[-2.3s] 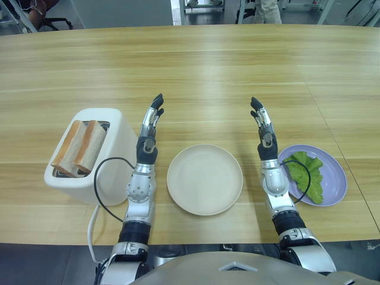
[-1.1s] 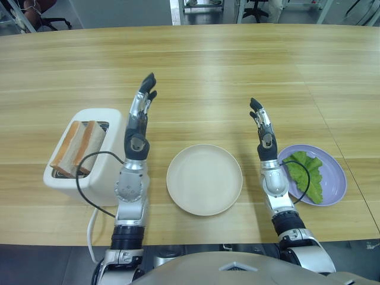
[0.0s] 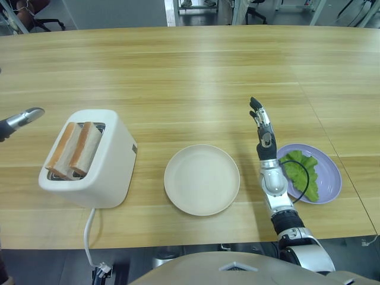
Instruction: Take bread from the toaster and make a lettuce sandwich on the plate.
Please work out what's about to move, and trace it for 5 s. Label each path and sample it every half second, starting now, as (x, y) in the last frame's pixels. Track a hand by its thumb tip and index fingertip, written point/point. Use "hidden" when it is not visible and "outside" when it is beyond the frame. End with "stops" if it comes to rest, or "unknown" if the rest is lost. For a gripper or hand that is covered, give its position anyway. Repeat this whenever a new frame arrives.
slice of white bread: (65, 152) (64, 152) (63, 153) (62, 153) (59, 153) (57, 153) (65, 149) (71, 132) (74, 105) (89, 83) (155, 106)
slice of white bread: (86, 150) (86, 150) (86, 150) (84, 151) (82, 152) (79, 154) (85, 153) (88, 152) (88, 152) (88, 152) hidden
left robot hand: (44, 110)/(1, 70) (57, 124)/(22, 85) (71, 137)/(44, 99) (75, 143)/(54, 106) (73, 144)/(58, 108) (71, 144)/(62, 110) (80, 140)/(70, 118) (77, 121)/(66, 105) (67, 93)/(53, 78) (70, 67)/(56, 53) (145, 82)/(140, 71)
right robot hand: (267, 135)/(252, 97) (267, 135)/(251, 98) (266, 135)/(250, 98) (266, 135)/(250, 98) (266, 134)/(250, 98) (266, 134)/(251, 97) (266, 134)/(251, 97) (266, 134)/(251, 98) (266, 135)/(251, 98) (267, 134)/(252, 97) (301, 122)/(282, 76)

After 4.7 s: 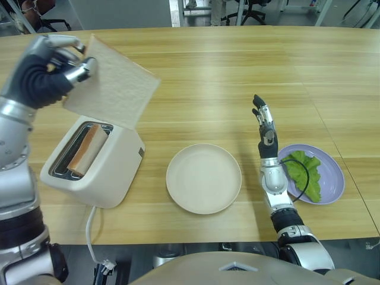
slice of white bread: (112, 83) (183, 121) (203, 169) (206, 173) (208, 176) (205, 176) stops
green lettuce leaf: (304, 174) (304, 174) (304, 174) (307, 175) (308, 176) (306, 175) (304, 173) (303, 173) (303, 170) (304, 164) (306, 158)
purple plate: (309, 175) (309, 175) (311, 175) (314, 177) (316, 178) (312, 176) (310, 174) (309, 173) (309, 171) (311, 169) (314, 166)
left robot hand: (94, 61)/(84, 49) (180, 96)/(178, 87) (208, 149)/(208, 141) (215, 152)/(217, 141) (216, 152)/(218, 137) (190, 137)/(194, 116) (176, 131)/(181, 107) (172, 132)/(176, 107) (169, 132)/(173, 107) stops
right robot hand: (270, 132)/(255, 94) (321, 116)/(300, 64) (322, 115)/(298, 65) (332, 114)/(307, 61) (336, 121)/(313, 70) (311, 165)/(303, 126) (301, 184)/(300, 149) (301, 186)/(300, 150) (302, 184)/(302, 151) (306, 177)/(304, 152) (310, 170)/(307, 153)

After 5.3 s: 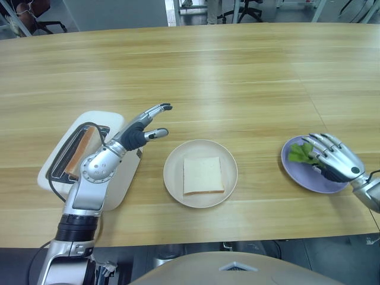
green lettuce leaf: (306, 154) (295, 146) (257, 136) (232, 141) (212, 150) (191, 159) (197, 163) (193, 166) (195, 171) (197, 173) (198, 175)
left robot hand: (168, 132)/(172, 107) (169, 131)/(173, 106) (169, 129)/(172, 103) (169, 127)/(172, 101) (170, 126)/(173, 99) (170, 124)/(173, 97) (170, 124)/(173, 97) (170, 123)/(173, 97) (170, 123)/(173, 97) (138, 109)/(135, 65) (111, 100)/(103, 46)
right robot hand: (313, 166)/(309, 154) (307, 150)/(301, 138) (269, 134)/(263, 124) (242, 139)/(236, 130) (218, 149)/(213, 141) (195, 159)/(191, 152) (205, 168)/(199, 159) (202, 170)/(197, 162) (201, 176)/(195, 168) (220, 185)/(209, 156) (236, 193)/(220, 147)

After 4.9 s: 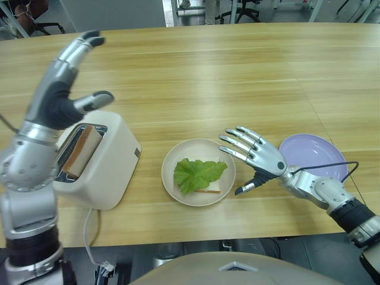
slice of white bread: (84, 152) (84, 151) (84, 150) (84, 149) (84, 142) (84, 135) (100, 106) (117, 78) (143, 96) (171, 126) (199, 156)
purple plate: (314, 162) (314, 163) (314, 163) (314, 164) (314, 164) (317, 166) (317, 166) (317, 166) (318, 167) (320, 168) (322, 170)
left robot hand: (113, 97)/(104, 40) (106, 114)/(97, 69) (99, 130)/(90, 98) (91, 147)/(83, 127) (90, 137)/(80, 119) (86, 128)/(76, 110) (96, 97)/(84, 77) (105, 67)/(92, 44) (135, 84)/(125, 64) (169, 113)/(165, 98) (204, 143)/(205, 132)
right robot hand: (235, 193)/(219, 147) (237, 191)/(223, 145) (239, 190)/(227, 143) (241, 188)/(231, 141) (241, 188)/(231, 141) (241, 188)/(231, 141) (244, 184)/(235, 136) (247, 180)/(240, 132) (253, 173)/(249, 123) (260, 165)/(259, 113) (266, 158)/(270, 103)

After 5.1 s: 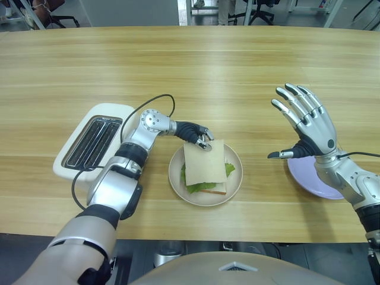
slice of white bread: (207, 176) (208, 177) (208, 176) (208, 174) (207, 174) (206, 174) (206, 174) (206, 175) (208, 173) (210, 163) (209, 144)
slice of white bread: (205, 162) (207, 167) (209, 171) (211, 172) (210, 172) (210, 172) (210, 172) (210, 173) (211, 170) (212, 160) (210, 141)
green lettuce leaf: (205, 175) (205, 175) (205, 175) (205, 173) (204, 173) (203, 173) (203, 173) (203, 174) (205, 172) (207, 162) (206, 143)
beige plate: (205, 173) (205, 173) (206, 172) (206, 170) (204, 170) (204, 170) (204, 170) (204, 171) (206, 169) (208, 159) (207, 140)
purple plate: (322, 170) (322, 170) (322, 170) (322, 169) (322, 168) (320, 167) (319, 168) (319, 168) (319, 168) (316, 167) (314, 164)
left robot hand: (211, 148)/(213, 139) (212, 154)/(215, 143) (214, 156)/(218, 145) (212, 149)/(219, 136) (168, 161)/(199, 132) (146, 191)/(174, 168) (159, 228)/(163, 228) (176, 230)/(180, 230) (187, 218)/(190, 218) (196, 199)/(198, 197) (198, 175)/(200, 172)
right robot hand: (268, 156)/(272, 101) (266, 157)/(269, 104) (265, 159)/(267, 106) (262, 163)/(262, 111) (255, 171)/(246, 125) (250, 184)/(240, 159) (248, 206)/(244, 205) (244, 221)/(240, 220) (237, 216)/(234, 215) (229, 198)/(226, 195) (222, 176)/(220, 172)

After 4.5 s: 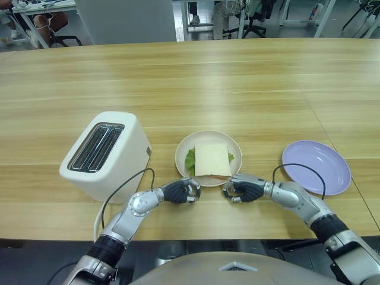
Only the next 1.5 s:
slice of white bread: (210, 163) (209, 144) (209, 124) (211, 114)
slice of white bread: (212, 160) (210, 141) (211, 122) (212, 112)
green lettuce leaf: (207, 162) (206, 143) (207, 124) (209, 114)
beige plate: (208, 159) (207, 140) (208, 121) (209, 111)
purple plate: (316, 167) (314, 164) (319, 167) (324, 170)
left robot hand: (196, 199)/(198, 197) (198, 175)/(200, 172) (199, 154)/(202, 151) (200, 144)/(202, 141)
right robot hand: (229, 198)/(226, 195) (222, 176)/(220, 172) (219, 155)/(217, 151) (221, 142)/(219, 137)

